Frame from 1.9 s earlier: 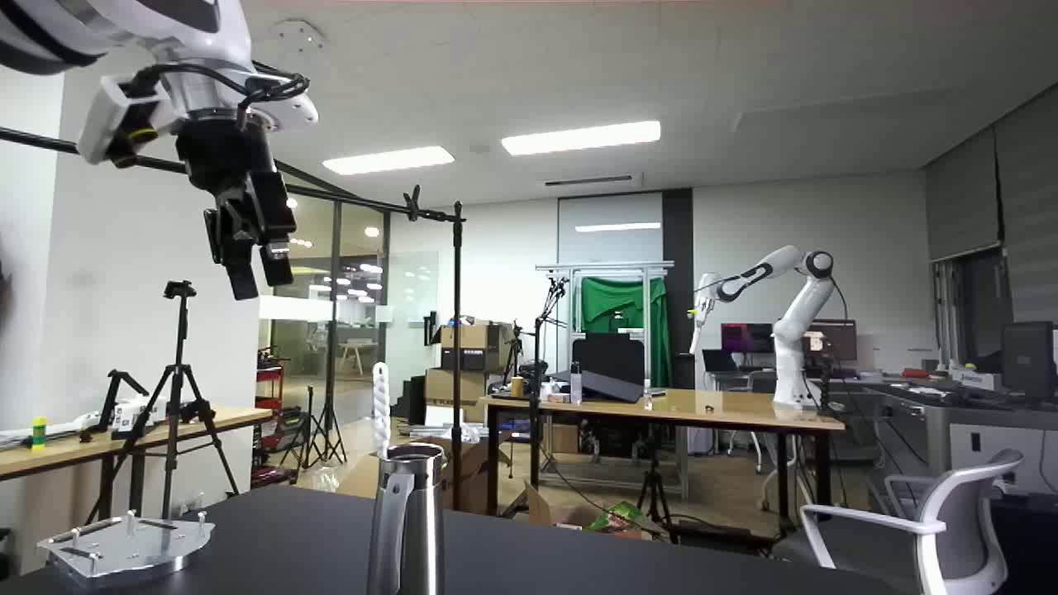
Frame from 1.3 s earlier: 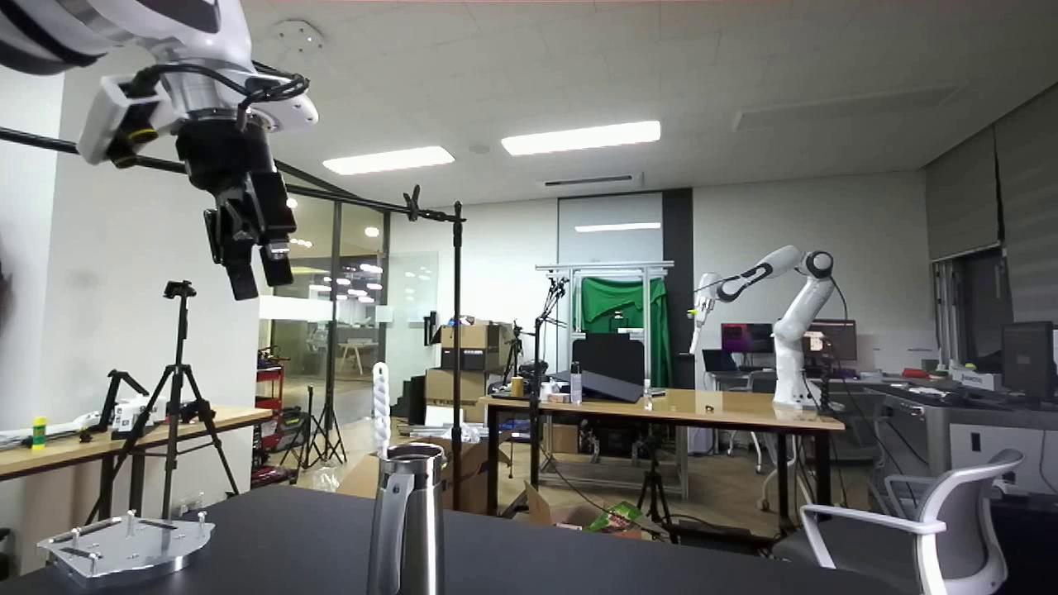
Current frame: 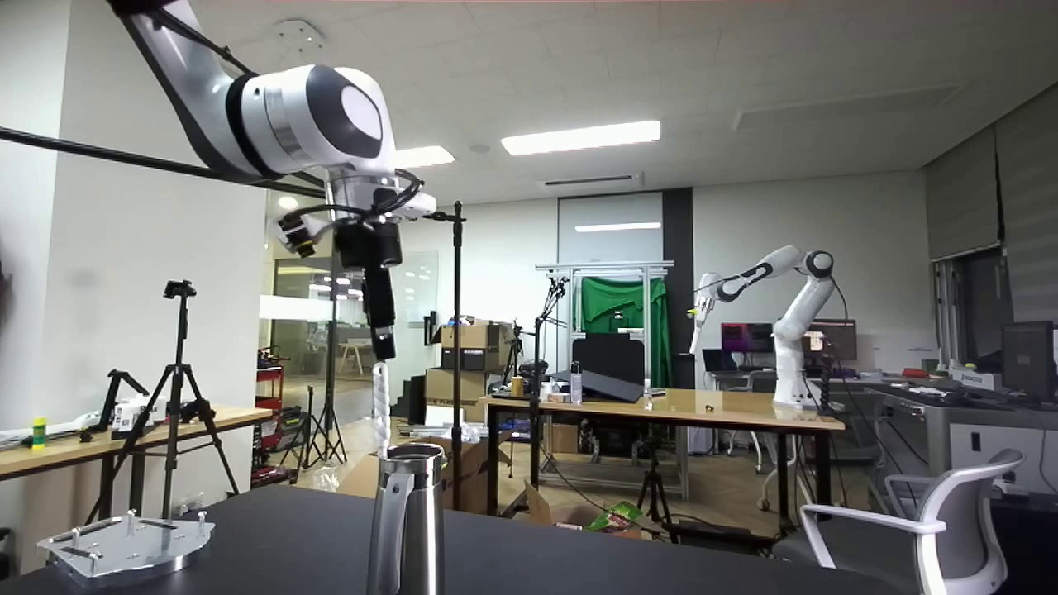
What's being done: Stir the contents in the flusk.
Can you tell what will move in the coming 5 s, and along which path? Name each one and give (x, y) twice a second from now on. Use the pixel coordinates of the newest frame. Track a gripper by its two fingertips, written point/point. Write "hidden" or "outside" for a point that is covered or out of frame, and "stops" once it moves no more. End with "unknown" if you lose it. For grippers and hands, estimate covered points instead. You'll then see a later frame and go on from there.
white bottle brush with blue head: (393, 499) (394, 499) (398, 499) (401, 500) (402, 501) (402, 501) (400, 501) (399, 479) (398, 459) (398, 443) (400, 489)
gripper: (387, 358)/(382, 352) (367, 397)/(383, 389) (375, 420)/(383, 417) (371, 423)/(372, 423) (388, 409)/(389, 408) (411, 405)/(410, 405) (414, 412)/(413, 412) (416, 396)/(415, 396) (414, 315)/(410, 317) (414, 315)/(409, 317) (413, 407)/(408, 407)

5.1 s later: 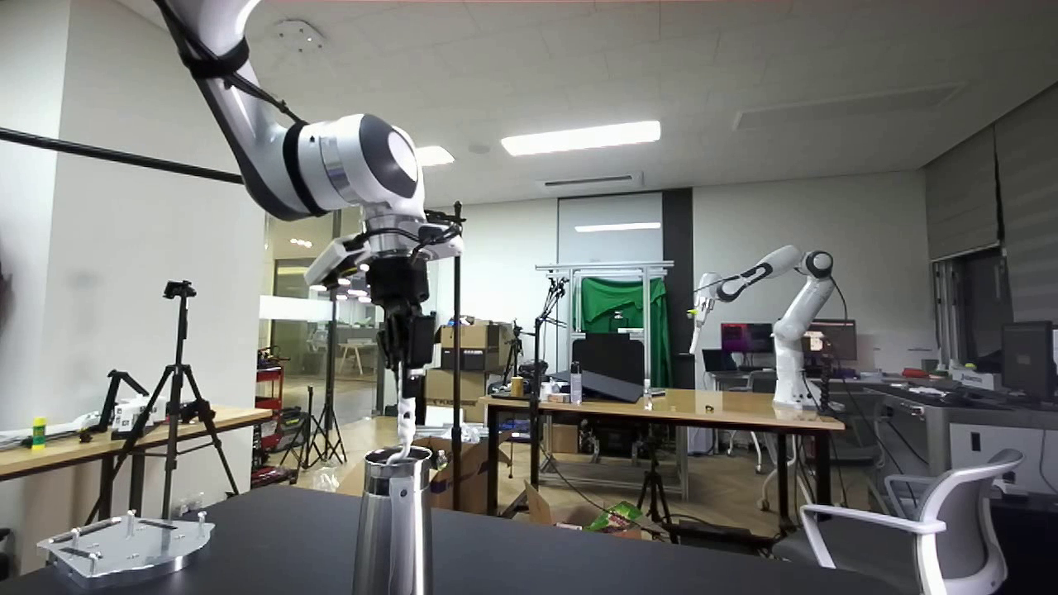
white bottle brush with blue head: (400, 497) (394, 370) (394, 369) (395, 376) (396, 389) (398, 416) (400, 443) (405, 366) (405, 450) (400, 475) (404, 488)
gripper: (413, 400)/(408, 401) (407, 274)/(401, 277) (415, 328)/(408, 330) (408, 378)/(400, 380) (406, 257)/(398, 262) (406, 349)/(399, 350) (411, 360)/(403, 363) (415, 256)/(406, 260) (417, 345)/(410, 346) (410, 389)/(402, 389) (394, 263)/(386, 266)

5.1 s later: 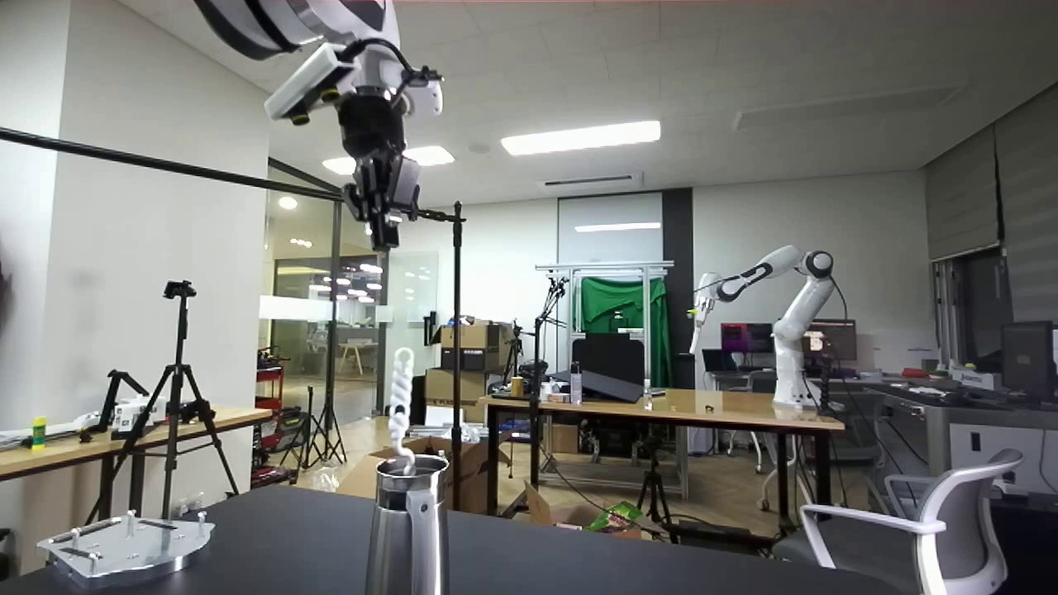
white bottle brush with blue head: (405, 489) (425, 506) (426, 507) (426, 507) (426, 507) (426, 507) (426, 507) (425, 507) (420, 493) (423, 398) (409, 335)
gripper: (392, 246)/(383, 249) (387, 171)/(378, 176) (433, 209)/(406, 224) (468, 308)/(447, 317) (453, 368)/(456, 364) (455, 392)/(474, 378) (448, 420)/(470, 404) (443, 438)/(452, 431) (435, 413)/(439, 410) (431, 314)/(433, 312) (397, 211)/(398, 211)

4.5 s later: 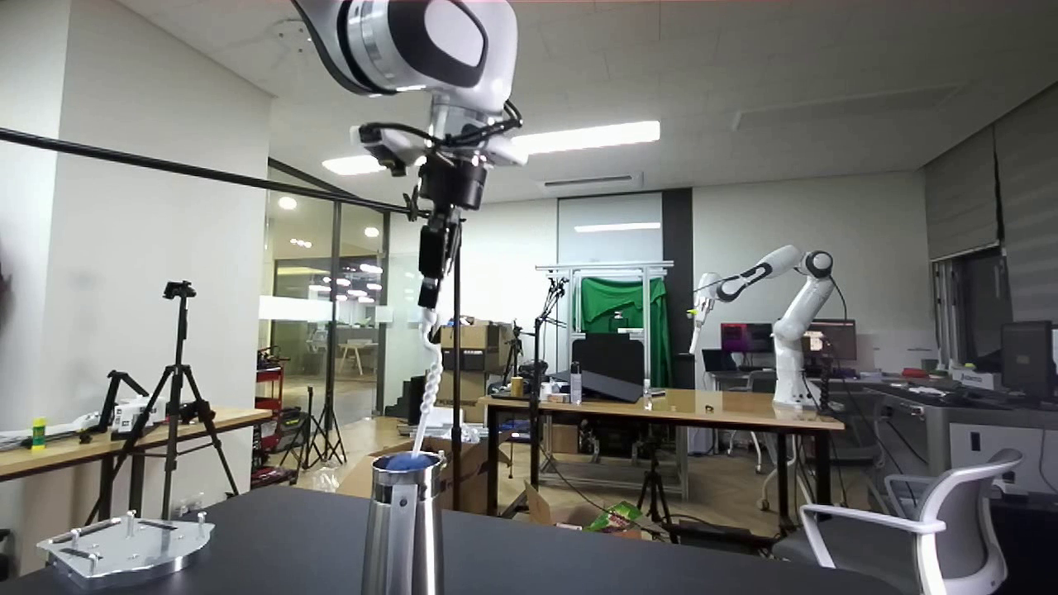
white bottle brush with blue head: (423, 392) (408, 331) (394, 271) (413, 289) (432, 326) (465, 361) (500, 397) (533, 441) (546, 515) (524, 558) (557, 578)
gripper: (429, 307)/(431, 305) (396, 206)/(396, 205) (393, 172)/(393, 172) (417, 192)/(415, 194) (440, 215)/(438, 216) (440, 253)/(439, 255) (461, 264)/(459, 266) (530, 328)/(527, 329) (555, 423)/(552, 422) (542, 460)/(538, 459) (570, 505)/(565, 503)

